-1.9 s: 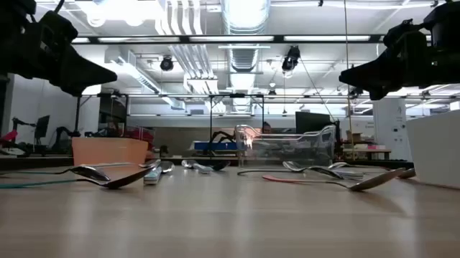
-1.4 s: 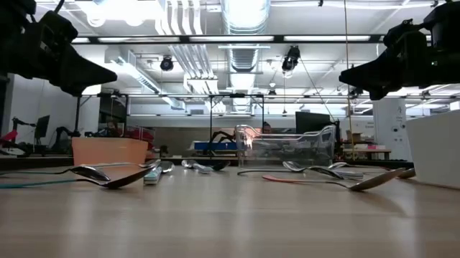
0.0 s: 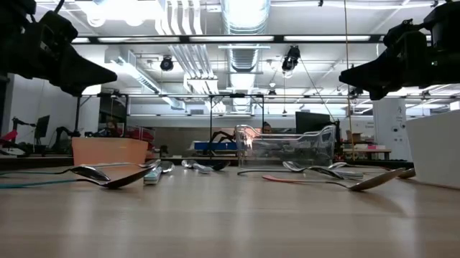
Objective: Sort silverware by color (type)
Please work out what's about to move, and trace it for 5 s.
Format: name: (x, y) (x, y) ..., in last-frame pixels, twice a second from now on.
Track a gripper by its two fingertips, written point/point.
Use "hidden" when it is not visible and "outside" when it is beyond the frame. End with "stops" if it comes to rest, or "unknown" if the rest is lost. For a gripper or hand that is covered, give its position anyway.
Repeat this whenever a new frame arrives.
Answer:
robot's left gripper: (115, 78)/(114, 77) (115, 79)/(114, 77) (115, 79)/(114, 79) (116, 78)/(115, 78) (112, 10)/(111, 7) (109, 7)/(109, 4) outside (149, 18)/(149, 17) (164, 49)/(164, 49) (160, 50)/(160, 51) (161, 49)/(161, 49)
robot's right gripper: (339, 82)/(338, 85) (339, 82)/(338, 85) (339, 83)/(338, 85) (339, 79)/(338, 85) (321, 73)/(321, 79) (322, 98)/(326, 104) (309, 95)/(314, 99) (302, 109)/(308, 112) (297, 124)/(302, 126) (291, 135)/(295, 138) (264, 127)/(269, 131)

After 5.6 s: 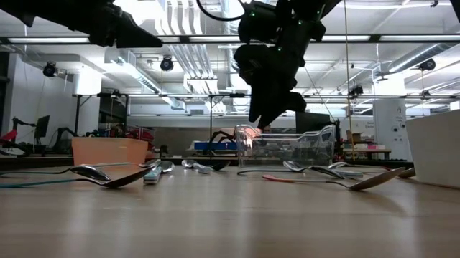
teal-handled spoon: (291, 172) (291, 172) (291, 172) (290, 172) (287, 160) (281, 87) (281, 37) (307, 20) (375, 32) (426, 43) (439, 44)
robot's left gripper: (162, 45)/(162, 45) (163, 43)/(162, 44) (163, 44)/(163, 44) (163, 44)/(163, 44) (163, 44)/(163, 44) (163, 42)/(163, 43) (167, 22)/(167, 22) (170, 5)/(169, 5) (172, 4)/(171, 4) (172, 2)/(171, 2) outside
robot's right gripper: (252, 121)/(259, 127) (255, 127)/(259, 129) (255, 170)/(260, 168) (257, 178)/(261, 177) (256, 167)/(256, 166) (251, 63)/(252, 63) (268, 1)/(269, 1) outside outside outside outside

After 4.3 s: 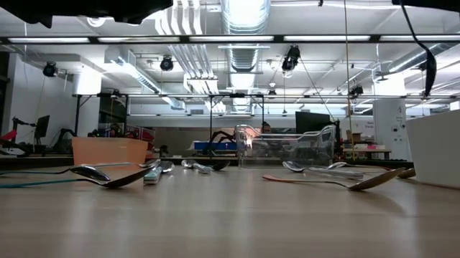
teal-handled spoon: (420, 43) (434, 44) (447, 44) (442, 64) (436, 84) (431, 95) (430, 106) hidden hidden hidden hidden
robot's left gripper: (172, 3)/(171, 2) outside outside outside outside outside outside outside outside outside (174, 10)/(174, 8)
robot's right gripper: outside outside (436, 27)/(435, 29) (434, 48)/(433, 49) (421, 56)/(420, 56) (421, 62)/(419, 64) (422, 62)/(419, 65) (426, 46)/(422, 50) (432, 10)/(428, 16) outside outside

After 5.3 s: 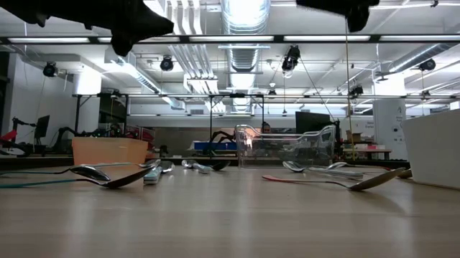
robot's left gripper: (172, 30)/(173, 28) (169, 52)/(170, 50) (166, 70)/(168, 68) (93, 94)/(92, 92) (72, 114)/(66, 112) (71, 122)/(61, 120) (26, 116)/(7, 109) outside outside outside outside
robot's right gripper: (293, 4)/(294, 7) (316, 73)/(316, 74) (328, 86)/(327, 85) (343, 98)/(341, 97) (341, 96)/(339, 94) (340, 93)/(338, 91) (339, 93)/(338, 91) (338, 91)/(337, 90) stops

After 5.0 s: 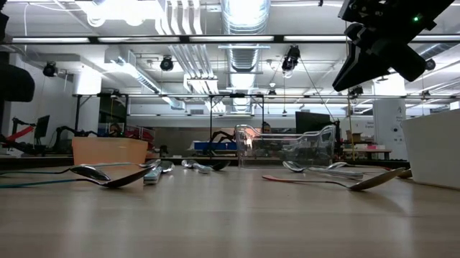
red-handled spoon: hidden hidden hidden (78, 69) (144, 64) (143, 92) (134, 106) (126, 120) (117, 135) (115, 137) hidden
robot's left gripper: outside outside outside (80, 73)/(80, 73) (145, 68)/(145, 68) (142, 95)/(142, 95) (124, 111)/(124, 111) (119, 121)/(119, 121) (115, 134)/(115, 134) (115, 143)/(115, 143) (114, 148)/(114, 148)

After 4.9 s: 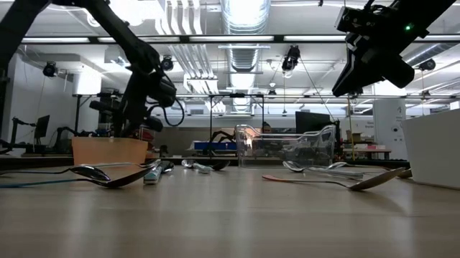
robot's left gripper: (114, 147)/(114, 147) (114, 148)/(113, 148) (115, 146)/(113, 146) (130, 130)/(130, 130) (150, 113)/(150, 113) (203, 44)/(203, 44) (207, 28)/(207, 28) (182, 1)/(182, 1) (175, 24)/(175, 24) (173, 27)/(173, 27) (173, 27)/(173, 27)
robot's right gripper: (335, 95)/(334, 93) (335, 95)/(334, 93) (335, 95)/(334, 93) (334, 95)/(334, 93) (321, 85)/(321, 84) (313, 78)/(314, 79) (301, 70)/(303, 73) (289, 77)/(291, 79) (266, 69)/(268, 71) (285, 104)/(287, 104) (308, 118)/(311, 118)

